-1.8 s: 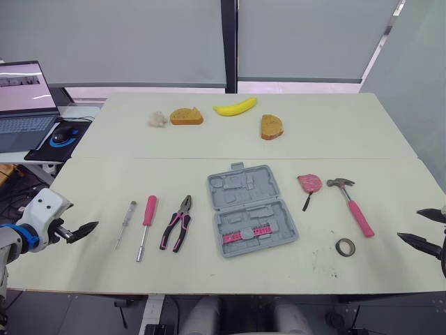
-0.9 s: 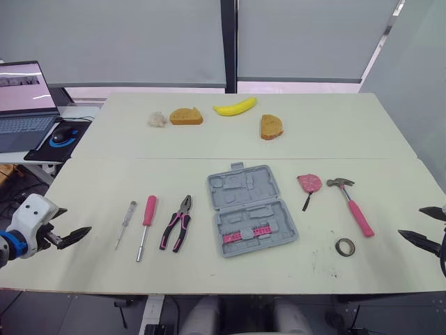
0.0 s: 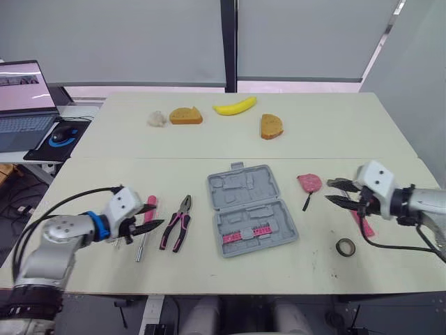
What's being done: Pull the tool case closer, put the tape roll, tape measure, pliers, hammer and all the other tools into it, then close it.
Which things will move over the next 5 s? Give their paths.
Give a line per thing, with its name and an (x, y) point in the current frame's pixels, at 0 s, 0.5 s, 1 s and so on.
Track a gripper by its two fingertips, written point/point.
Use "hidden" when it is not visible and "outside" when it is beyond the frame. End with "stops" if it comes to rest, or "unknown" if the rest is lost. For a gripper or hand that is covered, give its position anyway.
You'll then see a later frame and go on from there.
grey tool case: (251, 210) (250, 210) (249, 210) (248, 210) (254, 222) (254, 238) (255, 247) (255, 255) (254, 261) stops
left gripper: (157, 206)/(165, 221) (175, 206)/(182, 217) (193, 207)/(199, 213) (211, 207)/(216, 209) (217, 216)/(222, 218) (217, 231)/(221, 232) (217, 239)/(221, 241) (216, 246)/(220, 248) (215, 251)/(219, 253) (213, 252)/(217, 254) (211, 253)/(214, 255)
right gripper: (329, 184)/(324, 196) (311, 188)/(307, 197) (294, 192)/(290, 198) (277, 196)/(273, 198) (287, 213)/(283, 215) (290, 231)/(286, 233) (291, 238)/(287, 240) (292, 247)/(288, 249) (292, 252)/(287, 254) stops

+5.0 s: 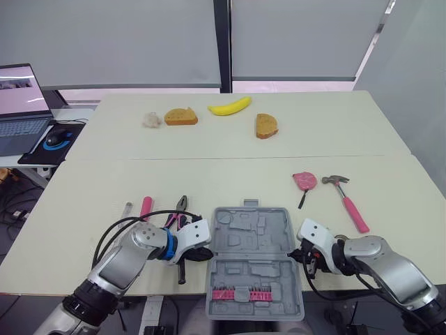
black tape roll: (345, 247) (345, 247) (345, 247) (345, 247) (345, 247) (345, 247) (345, 247) (345, 247) (297, 235) (249, 222) (227, 217)
left gripper: (211, 253)/(214, 255) (166, 225)/(169, 228) (88, 238)/(107, 255) (79, 248)/(101, 265) (153, 221)/(164, 253) (214, 216)/(213, 258) (229, 225)/(224, 270) (230, 221)/(224, 265) (208, 216)/(207, 256) (186, 211)/(189, 248) (178, 208)/(183, 244)
right gripper: (291, 253)/(287, 255) (340, 226)/(337, 229) (399, 240)/(387, 251) (412, 236)/(389, 258) (380, 237)/(363, 262) (346, 241)/(335, 255) (346, 246)/(334, 261) (339, 246)/(336, 248) (292, 233)/(289, 236) (245, 219)/(242, 224) (223, 214)/(220, 219)

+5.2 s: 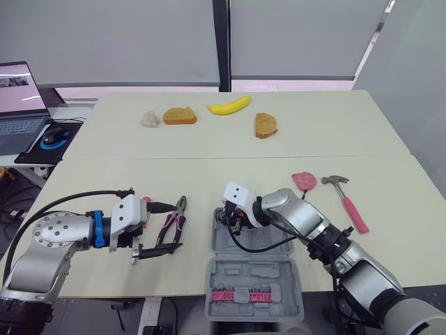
left gripper: (178, 208)/(183, 244) (179, 208)/(184, 244) (179, 208)/(184, 244) (179, 208)/(184, 244) (179, 208)/(184, 243) (179, 207)/(184, 243) (174, 206)/(182, 239) (145, 202)/(160, 228) (118, 225)/(140, 242) (91, 247)/(120, 257) (124, 234)/(147, 250)
right gripper: (222, 214)/(219, 219) (220, 214)/(217, 219) (220, 213)/(217, 221) (216, 206)/(211, 222) (217, 215)/(215, 219) (217, 214)/(215, 217) (221, 211)/(219, 214) (244, 199)/(241, 204) (308, 214)/(294, 223) (371, 229)/(347, 242) (366, 221)/(345, 232)

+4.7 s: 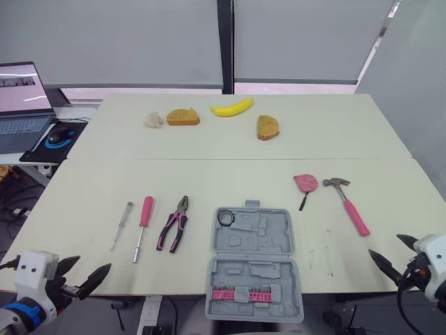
pink tape measure: (307, 183) (307, 183) (306, 183) (301, 181) (304, 187) (316, 216) (322, 239) (322, 248) (322, 257) (322, 261) (322, 261)
left gripper: (81, 256)/(111, 263) (152, 219)/(171, 241) (212, 190)/(220, 224) (218, 191)/(227, 226) (219, 196)/(226, 232) (225, 208)/(229, 246) (229, 216)/(230, 257) (230, 221)/(230, 264) (231, 226)/(229, 271) (232, 229)/(229, 275) (232, 233)/(229, 279)
right gripper: (397, 234)/(368, 249) (345, 212)/(329, 220) (304, 194)/(298, 197) (301, 191)/(296, 196) (306, 198)/(304, 201) (318, 230)/(315, 233) (323, 254)/(319, 258) (322, 264)/(317, 268) (322, 274)/(314, 279) (331, 260)/(325, 281) (335, 242)/(333, 278)

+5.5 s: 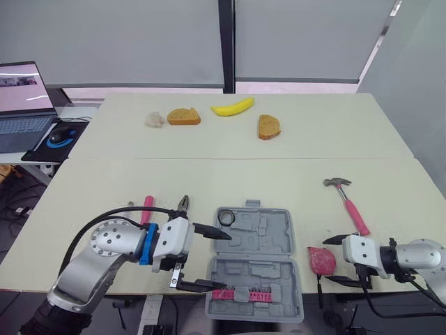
pink tape measure: (322, 261) (322, 261) (321, 260) (325, 245) (291, 219) (278, 221) stops
left gripper: (232, 239)/(228, 286) (233, 239)/(229, 286) (233, 237)/(229, 284) (226, 229)/(224, 273) (224, 210)/(225, 249) (227, 211)/(230, 248) (229, 213)/(232, 250) (230, 220)/(233, 257) (229, 222)/(232, 259) (228, 220)/(231, 258) (229, 216)/(232, 254)
right gripper: (322, 243)/(325, 277) (321, 245)/(323, 278) (318, 246)/(319, 273) (323, 232)/(323, 258) (291, 208)/(289, 232) (279, 212)/(279, 233) (276, 212)/(276, 232) (276, 211)/(277, 232) (275, 210)/(276, 229) (274, 211)/(276, 227) (277, 215)/(278, 227)

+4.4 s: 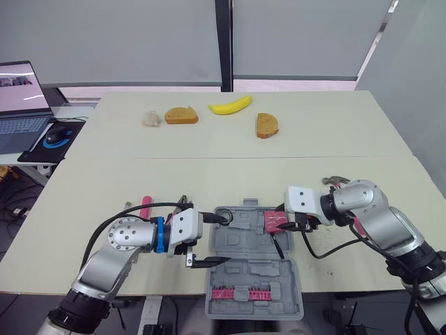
left gripper: (228, 221)/(231, 258) (229, 217)/(232, 255) (228, 214)/(231, 252) (224, 213)/(227, 251) (169, 184)/(181, 211) (72, 232)/(101, 237) (57, 243)/(89, 246) (97, 240)/(126, 248) (150, 219)/(175, 225) (171, 221)/(189, 225) (174, 222)/(191, 224)
right gripper: (274, 210)/(276, 227) (276, 214)/(278, 227) (277, 215)/(278, 225) (276, 211)/(275, 222) (291, 181)/(287, 192) (379, 216)/(364, 226) (389, 215)/(366, 234) (309, 199)/(304, 235) (283, 205)/(284, 244) (279, 205)/(278, 245) (276, 204)/(275, 244)

